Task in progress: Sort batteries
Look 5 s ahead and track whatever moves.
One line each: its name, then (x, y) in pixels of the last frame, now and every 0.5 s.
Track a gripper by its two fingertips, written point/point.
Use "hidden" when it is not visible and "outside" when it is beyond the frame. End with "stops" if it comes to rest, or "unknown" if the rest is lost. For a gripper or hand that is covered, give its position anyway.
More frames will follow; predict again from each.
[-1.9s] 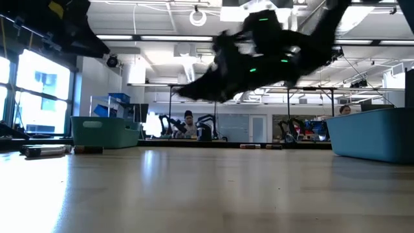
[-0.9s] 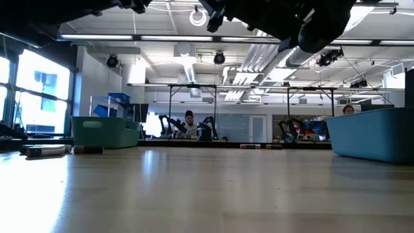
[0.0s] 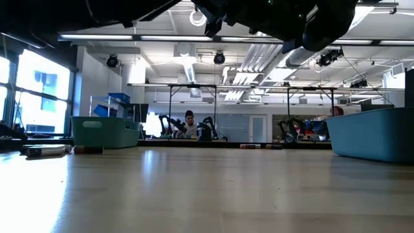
black and copper battery: hidden (173, 12) (175, 35) (176, 43) (177, 50) (169, 44) (164, 39) (164, 39) (165, 40) (162, 50) (151, 72)
robot's left gripper: outside outside/(177, 4) (178, 27)/(176, 36) (179, 51)/(175, 61) (179, 51)/(175, 61) (181, 46)/(177, 54) (178, 42)/(175, 51) (174, 42)/(172, 48) (173, 41)/(172, 42) (172, 42)/(171, 43) (160, 83)/(160, 83)
robot's right gripper: outside (173, 11)/(172, 15) (176, 36)/(175, 40) (180, 57)/(179, 60) (181, 59)/(181, 62) (176, 48)/(176, 51) (168, 43)/(167, 46) (167, 47)/(166, 50) (167, 46)/(167, 50) (169, 46)/(167, 65) (190, 91)/(193, 104)

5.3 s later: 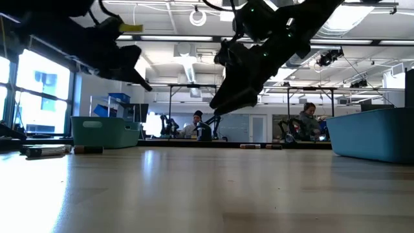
black and copper battery: (89, 150) (89, 150) (89, 150) (89, 150) (89, 150) (89, 150) (89, 150) (89, 150) (97, 150) (138, 150) hidden
robot's left gripper: (142, 81)/(143, 81) (111, 124)/(112, 125) (116, 136)/(118, 136) (120, 126)/(125, 129) (136, 78)/(143, 77) (122, 70)/(129, 65) (115, 63)/(120, 56) (112, 58)/(117, 52) (110, 55)/(116, 48) (102, 47)/(107, 40) (106, 53)/(111, 45)
robot's right gripper: (211, 108)/(215, 115) (199, 93)/(201, 100) (200, 93)/(202, 101) (200, 93)/(202, 101) (192, 85)/(193, 91) (120, 78)/(121, 80) (74, 130)/(81, 131) (90, 149)/(94, 149) (100, 157)/(101, 156) (132, 161)/(132, 160) (201, 102)/(202, 102)

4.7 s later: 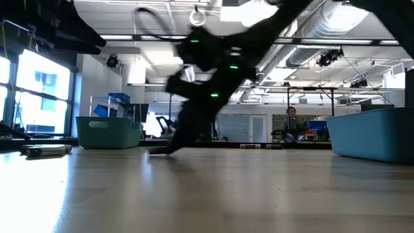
black and copper battery: (161, 151) hidden hidden hidden hidden (169, 31) (134, 95) hidden hidden hidden hidden
robot's left gripper: (101, 50)/(106, 43) (124, 39)/(122, 26) (156, 3)/outside outside outside (177, 26)/(178, 26) (132, 97)/(133, 98) (121, 135)/(122, 135) (120, 140)/(124, 141) (119, 100)/(126, 99) (110, 65)/(110, 63)
robot's right gripper: (164, 153)/(165, 152) (221, 66)/(221, 67) outside outside outside (189, 104)/(191, 107) (195, 114)/(196, 116) (195, 114)/(196, 116) (195, 114)/(196, 116) (195, 113)/(195, 116) (192, 109)/(193, 112)

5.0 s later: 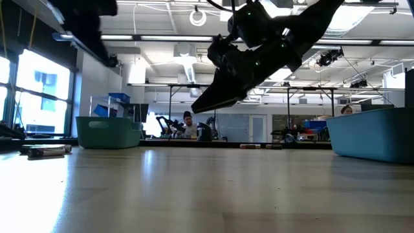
dark battery: (35, 150) (35, 150) (35, 150) (35, 150) (35, 150) (35, 150) (35, 150) (36, 147) (71, 127) (118, 107) hidden
silver and black battery: (48, 151) (48, 151) (48, 151) (48, 151) (48, 151) (48, 151) (53, 151) (78, 153) (114, 155) (150, 156) (186, 158)
silver and black battery: (47, 152) (47, 152) (47, 152) (47, 152) (47, 152) (47, 152) (50, 152) (68, 153) (94, 154) (123, 156) (153, 158)
robot's left gripper: (110, 65)/(110, 63) (14, 114)/(12, 114) (16, 137)/(8, 142) (15, 140)/(7, 145) (24, 141)/(10, 146) (33, 140)/(28, 146) (38, 144)/(32, 149) (31, 153)/(25, 155) (103, 110)/(103, 110) (121, 108)/(122, 109) (113, 138)/(114, 138)
robot's right gripper: (192, 109)/(193, 112) (188, 104)/(188, 106) (188, 103)/(188, 106) (188, 103)/(188, 105) (188, 103)/(188, 105) (188, 103)/(188, 105) (188, 102)/(187, 105) (187, 100)/(186, 102) (200, 117)/(197, 118) (185, 96)/(184, 98) (183, 92)/(182, 94)

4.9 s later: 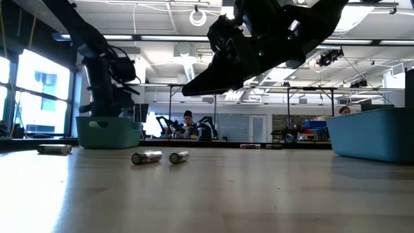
silver and black battery: (179, 157) (215, 159) (250, 160) (267, 160) (294, 133) (342, 96) hidden hidden hidden hidden hidden
silver and black battery: (147, 157) (177, 159) (206, 161) (232, 163) (253, 164) (265, 165) (274, 166) (283, 166) (284, 166) (283, 166) (273, 165)
robot's left gripper: (111, 135)/(113, 135) (117, 134)/(122, 134) (125, 111)/(132, 111) (138, 77)/(144, 76) (140, 56)/(148, 57) (151, 71)/(159, 75) (156, 71)/(164, 76) stops
robot's right gripper: (183, 92)/(182, 94) (186, 98)/(186, 101) (245, 149)/(231, 146) (280, 173)/(262, 170) (264, 127)/(263, 126) (381, 108)/(382, 108) (396, 138)/(397, 138) (395, 150)/(402, 147) (315, 88)/(314, 90) (299, 120)/(274, 119) (290, 174)/(271, 171)

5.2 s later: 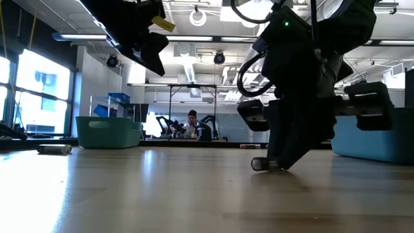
silver and black battery: (267, 164) (320, 104) hidden hidden hidden hidden hidden hidden hidden hidden hidden
grey and black battery: (52, 150) (52, 150) (52, 150) (52, 150) (52, 150) (52, 150) (52, 150) (57, 150) (50, 150) (40, 151) (30, 151)
robot's left gripper: (156, 69)/(164, 74) (156, 69)/(164, 74) (156, 69)/(164, 73) (156, 69)/(164, 73) (156, 69)/(164, 73) (156, 75)/(162, 79) (80, 109)/(73, 115) (46, 144)/(37, 151) (65, 117)/(59, 116) (64, 138)/(58, 140) (61, 152)/(56, 155)
robot's right gripper: (279, 169)/(275, 169) (311, 90)/(311, 91) outside (412, 138)/(413, 137) (393, 142)/(395, 137) (350, 112)/(356, 109) (273, 67)/(280, 67) (259, 82)/(266, 80) stops

